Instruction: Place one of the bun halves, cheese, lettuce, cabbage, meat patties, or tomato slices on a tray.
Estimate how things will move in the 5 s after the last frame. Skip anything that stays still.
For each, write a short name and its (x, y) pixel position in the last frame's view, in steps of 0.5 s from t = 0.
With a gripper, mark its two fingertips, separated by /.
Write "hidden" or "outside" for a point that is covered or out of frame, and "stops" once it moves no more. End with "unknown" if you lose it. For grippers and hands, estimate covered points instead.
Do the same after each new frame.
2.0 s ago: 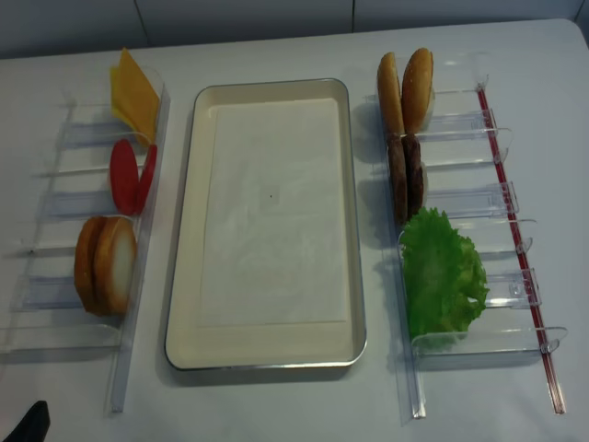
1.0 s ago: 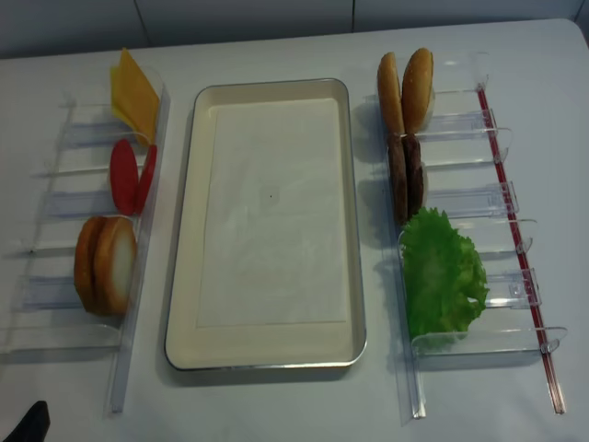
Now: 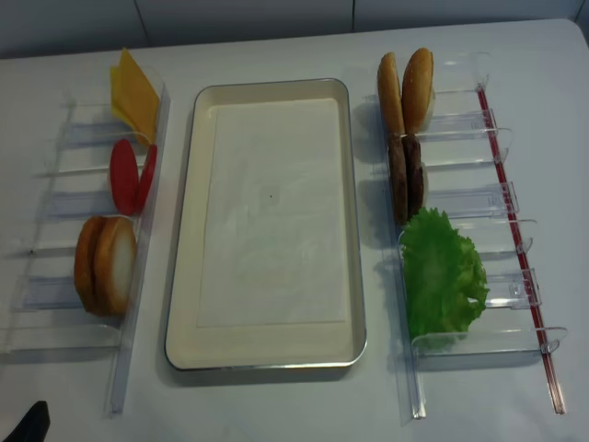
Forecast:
black robot gripper: (43, 402)/(39, 405) (42, 401)/(38, 403) (38, 397)/(32, 400) (84, 328)/(60, 332) (115, 279)/(81, 283) (124, 259)/(89, 262) (132, 239)/(98, 242) (139, 230)/(103, 232) (140, 241)/(102, 240) (135, 247)/(101, 246) (124, 251)/(101, 249)

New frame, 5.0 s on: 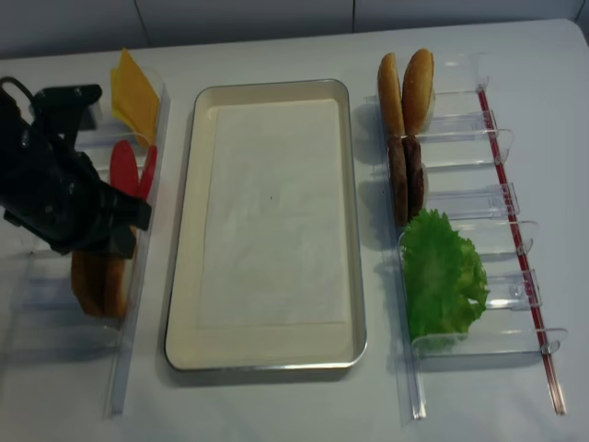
bun half with pale cut face: (119, 267) (119, 266) (119, 267) (113, 255) (134, 217) (194, 194) (245, 207) (278, 234) (285, 246) (279, 250) (275, 255)
black robot gripper: (124, 251)/(101, 249) (123, 253)/(104, 250) (120, 255)/(103, 251) (108, 242)/(94, 239) (125, 203)/(111, 203) (184, 179)/(170, 183) (236, 192)/(222, 197) (267, 219)/(253, 224) (275, 231)/(261, 237) (268, 236)/(255, 242) (266, 241)/(248, 248)

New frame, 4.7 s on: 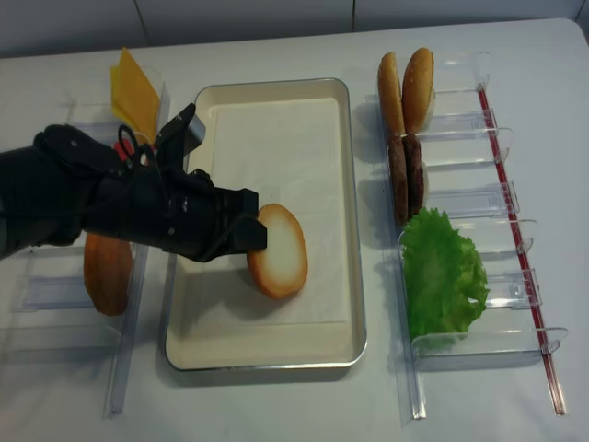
bun half with pale cut face: (277, 251) (274, 257) (271, 262) stops
black robot gripper: (265, 238)/(252, 244) (266, 243)/(246, 250) (267, 249)/(239, 256) (248, 240)/(219, 244) (203, 211)/(182, 210) (158, 183)/(139, 183) (117, 183)/(92, 210) (83, 272)/(67, 324) (57, 371)/(51, 376) (54, 398)/(49, 400) (48, 413)/(43, 415)

